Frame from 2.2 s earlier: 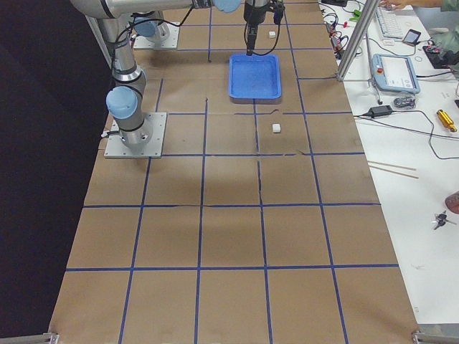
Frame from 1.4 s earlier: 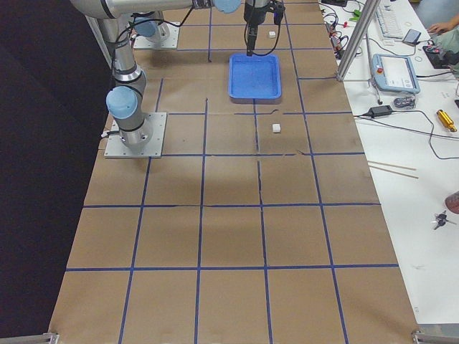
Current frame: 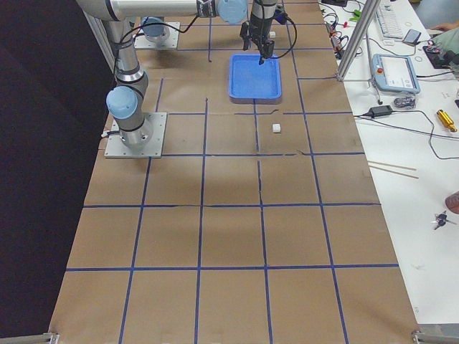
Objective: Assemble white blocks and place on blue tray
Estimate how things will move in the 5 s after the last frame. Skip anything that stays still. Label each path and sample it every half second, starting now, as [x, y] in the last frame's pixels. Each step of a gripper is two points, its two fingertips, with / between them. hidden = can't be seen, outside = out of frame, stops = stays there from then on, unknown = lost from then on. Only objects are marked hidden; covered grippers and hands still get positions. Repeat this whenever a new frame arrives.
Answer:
white block: [272, 34] [272, 34] [272, 34] [272, 34] [272, 34] [272, 34] [273, 34] [273, 35] [269, 46] [265, 57] [263, 64]
robot's left gripper: [272, 8]/[261, 13] [280, 17]/[266, 20] [281, 26]/[268, 28] [279, 30]/[266, 33] [277, 34]/[265, 36] [277, 35]/[265, 37] [274, 36]/[268, 37] [275, 36]/[270, 36] [275, 43]/[269, 44] [269, 57]/[263, 57] [263, 69]/[257, 69]
robot's right gripper: [246, 52]/[261, 65] [258, 76]/[280, 83] [268, 95]/[290, 97] [269, 105]/[290, 106] [270, 118]/[289, 119] [266, 126]/[285, 126] [265, 128]/[282, 128] [268, 128]/[284, 128] [270, 128]/[281, 128] [272, 128]/[280, 128] [277, 124]/[285, 124]

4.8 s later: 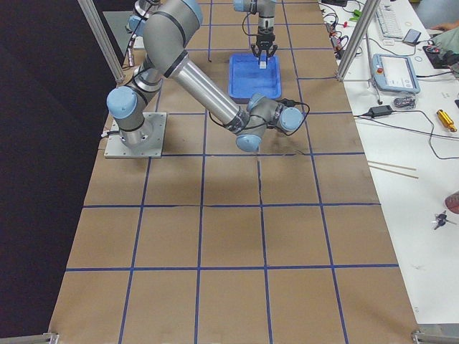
robot's left gripper: [266, 66]/[259, 65] [259, 72]/[253, 72] [255, 74]/[249, 74] [253, 75]/[247, 75] [255, 74]/[244, 73] [258, 61]/[241, 60] [251, 38]/[235, 37] [252, 18]/[236, 20] [253, 7]/[241, 12] outside/[245, 7] outside/[245, 4]
robot's right gripper: [276, 127]/[283, 127] [275, 113]/[283, 113] [267, 101]/[275, 101] [264, 99]/[272, 100] [264, 99]/[272, 99] [262, 97]/[270, 97] [255, 89]/[262, 89] [248, 81]/[255, 81] stops

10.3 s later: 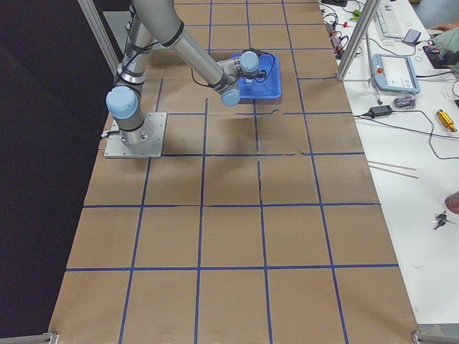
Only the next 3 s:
robot's right gripper: [243, 76]/[260, 77] [251, 70]/[268, 72] [256, 64]/[272, 70] [258, 62]/[270, 74] [256, 56]/[261, 71] [253, 46]/[253, 60] [253, 45]/[253, 59]

